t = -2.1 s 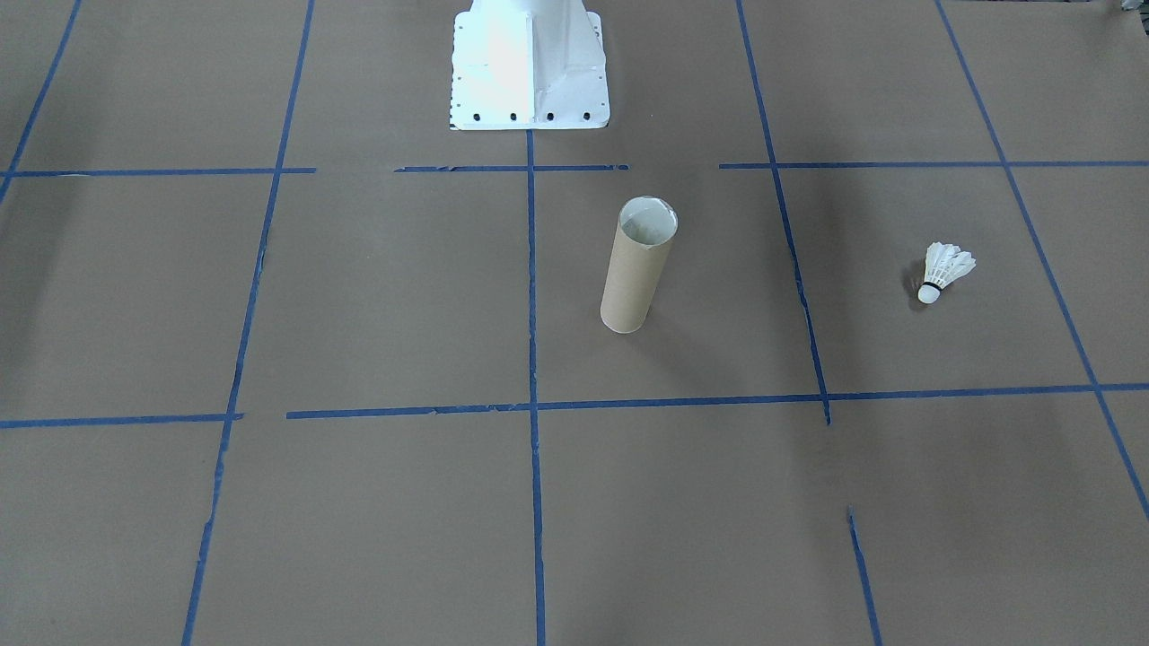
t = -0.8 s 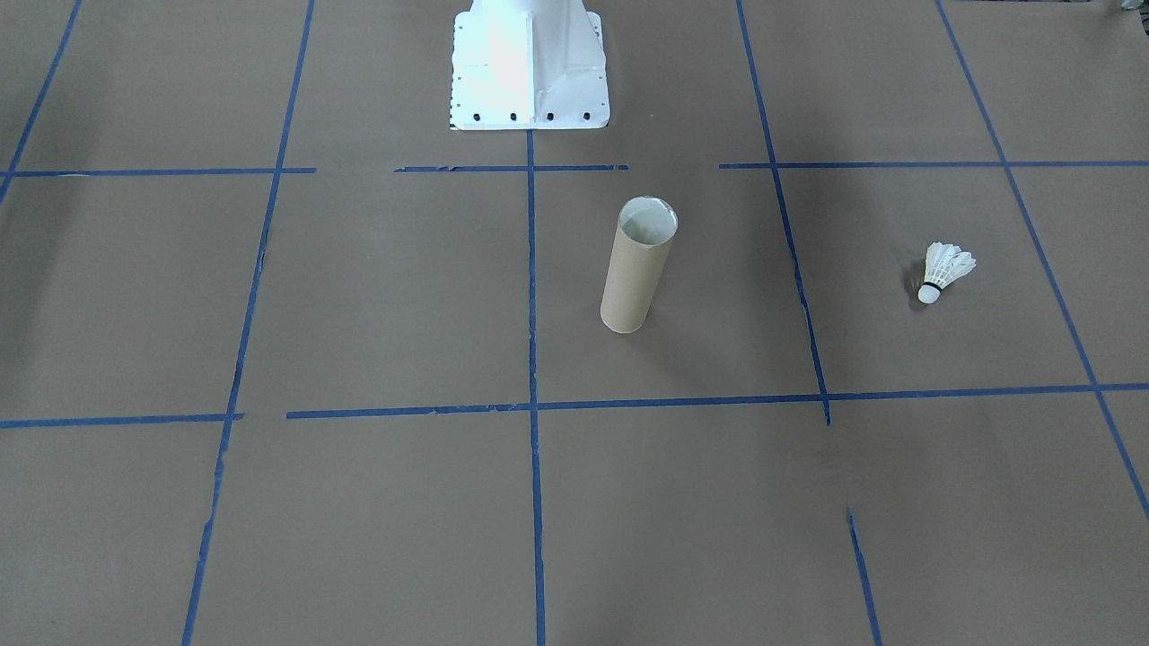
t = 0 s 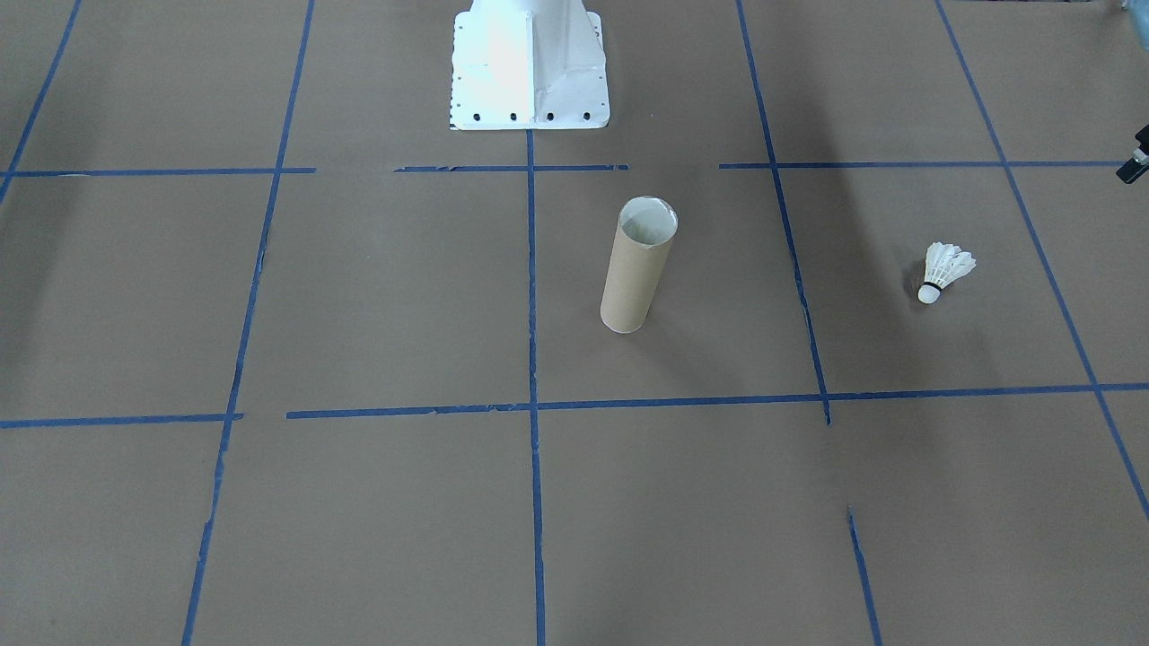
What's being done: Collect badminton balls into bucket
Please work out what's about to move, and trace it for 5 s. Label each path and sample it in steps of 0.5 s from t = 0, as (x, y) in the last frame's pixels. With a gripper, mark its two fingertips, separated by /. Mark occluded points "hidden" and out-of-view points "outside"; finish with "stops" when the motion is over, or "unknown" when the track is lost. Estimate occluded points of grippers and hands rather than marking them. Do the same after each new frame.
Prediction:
white feather shuttlecock: (944, 269) (944, 269) (944, 269) (944, 269) (944, 269) (944, 269) (932, 257) (915, 238) (898, 205) (873, 159) (830, 124)
black two-finger gripper: (1122, 178)/(1147, 185) (1053, 194)/(1094, 201) (1021, 204)/(1054, 209) (993, 214)/(1016, 216) (968, 232)/(982, 234) (945, 255)/(952, 257) (923, 252)/(929, 254) (903, 236)/(909, 239) (884, 205)/(890, 208) (857, 158)/(863, 162) (809, 121)/(816, 125)

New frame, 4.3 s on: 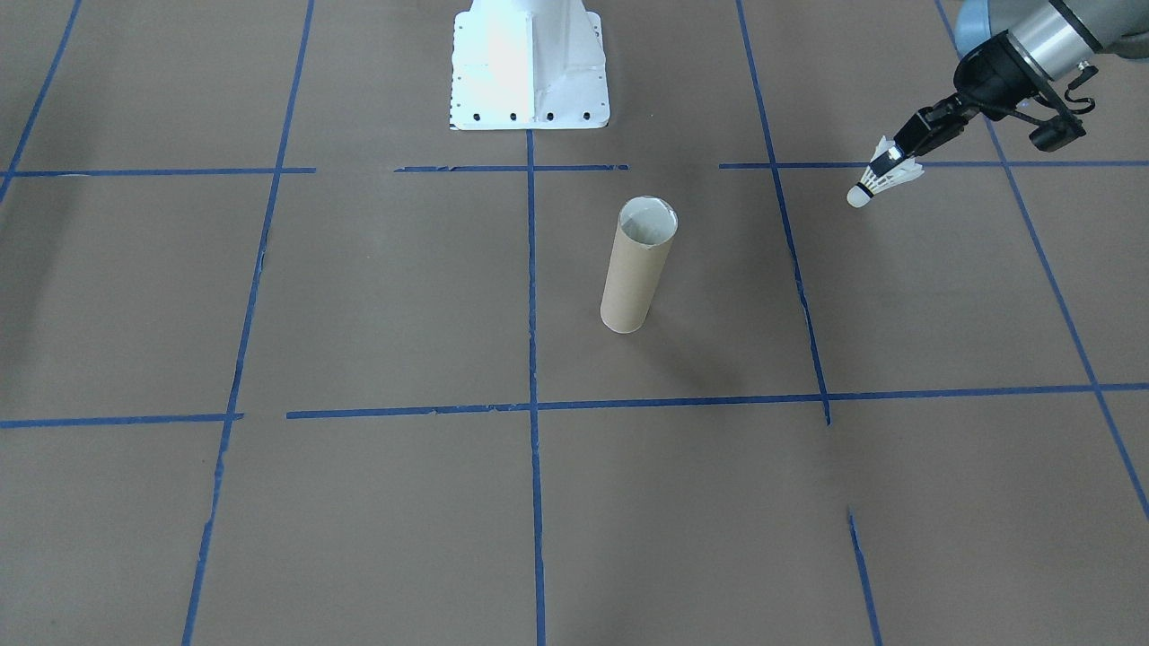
white feather shuttlecock: (887, 170) (844, 136) (801, 101) (758, 77) (714, 96) (679, 116) (675, 142) (670, 168) (665, 192) (659, 204) (652, 215)
black two-finger gripper: (873, 170)/(878, 174) (825, 133)/(831, 137) (778, 96)/(784, 100) (731, 71)/(738, 74) (686, 93)/(693, 94) (651, 115)/(658, 115) (648, 139)/(656, 140) (645, 163)/(654, 164) (642, 181)/(655, 184) (634, 171)/(678, 179) (627, 161)/(700, 174)

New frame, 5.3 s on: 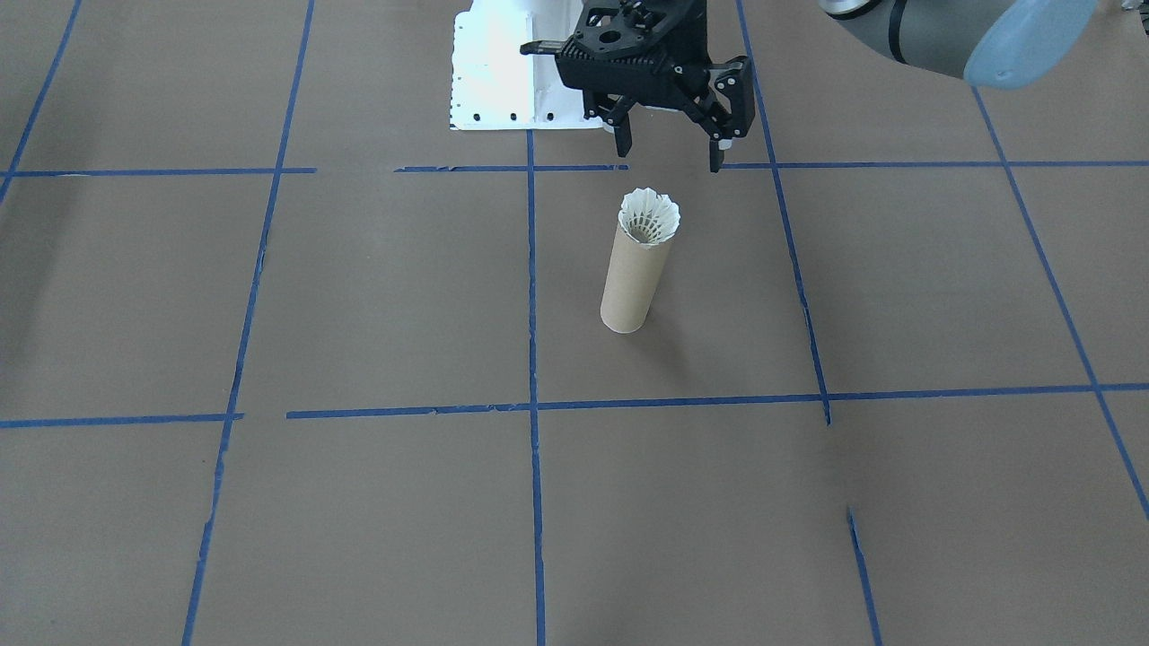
black two-finger gripper: (623, 154)/(715, 170) (777, 198)/(844, 202) (931, 242)/(974, 233) (1085, 285)/(1103, 265) outside outside outside outside outside outside outside

